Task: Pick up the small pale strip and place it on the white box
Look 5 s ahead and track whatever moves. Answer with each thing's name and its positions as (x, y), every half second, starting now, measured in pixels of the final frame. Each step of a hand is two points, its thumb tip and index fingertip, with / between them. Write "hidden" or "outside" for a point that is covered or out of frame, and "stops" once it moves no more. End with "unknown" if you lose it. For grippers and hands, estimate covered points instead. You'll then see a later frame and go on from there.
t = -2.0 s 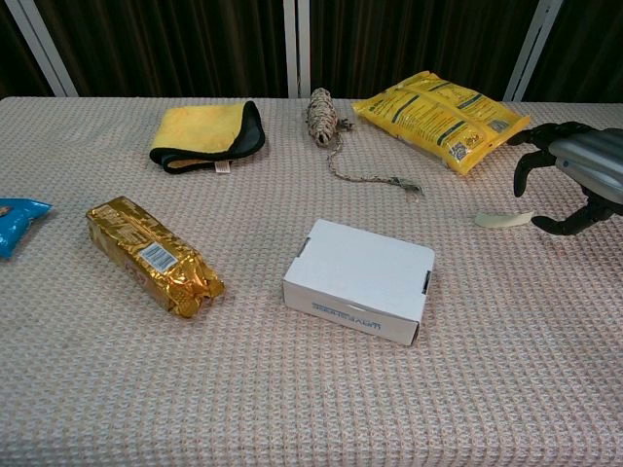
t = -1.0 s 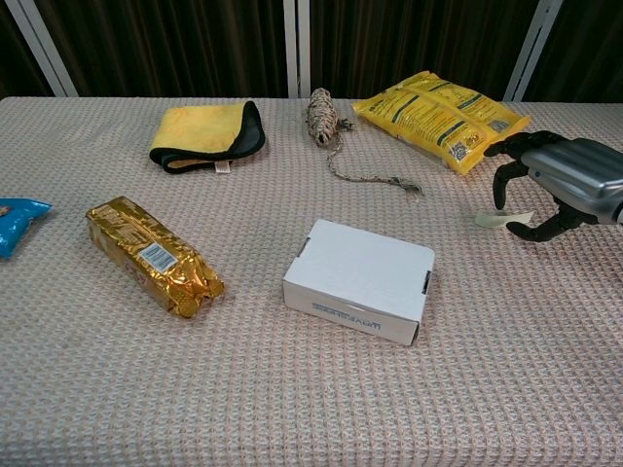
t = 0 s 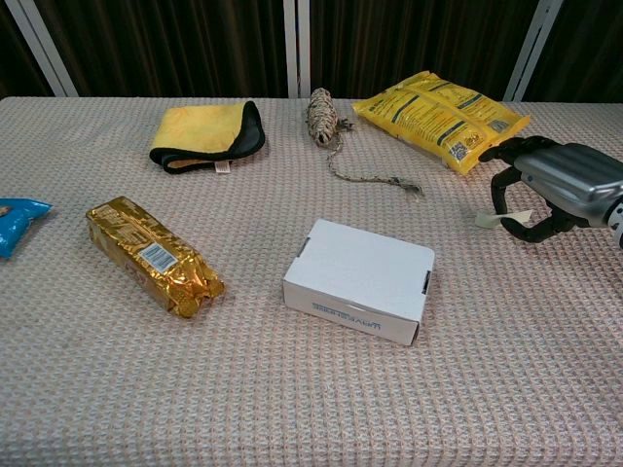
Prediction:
small pale strip: (502, 218) (436, 193) (371, 216) (355, 232) (352, 239) (351, 240) (361, 248) (364, 251) (364, 250) (364, 249) (354, 255)
robot hand: (502, 220)/(502, 214) (437, 195)/(436, 188) (371, 218)/(370, 211) (355, 233)/(354, 227) (359, 244)/(351, 234) (371, 251)/(354, 233) (378, 259)/(360, 240) (377, 281)/(353, 256) (345, 294)/(344, 252) (342, 272)/(341, 257) (339, 281)/(340, 268)

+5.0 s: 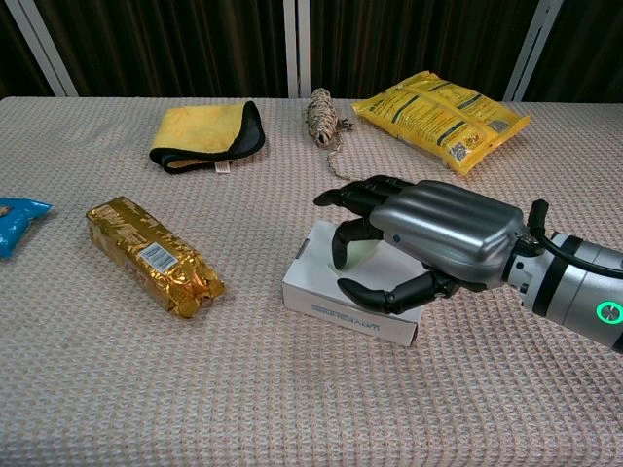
robot hand: (339, 281)/(340, 268) (339, 285)/(339, 271) (334, 280)/(334, 266) (329, 278)/(331, 267) (325, 279)/(326, 267) (329, 278)/(327, 264) (333, 278)/(331, 264) (339, 284)/(336, 272) (347, 266)/(343, 255) (350, 267)/(348, 257) (353, 266)/(347, 254)

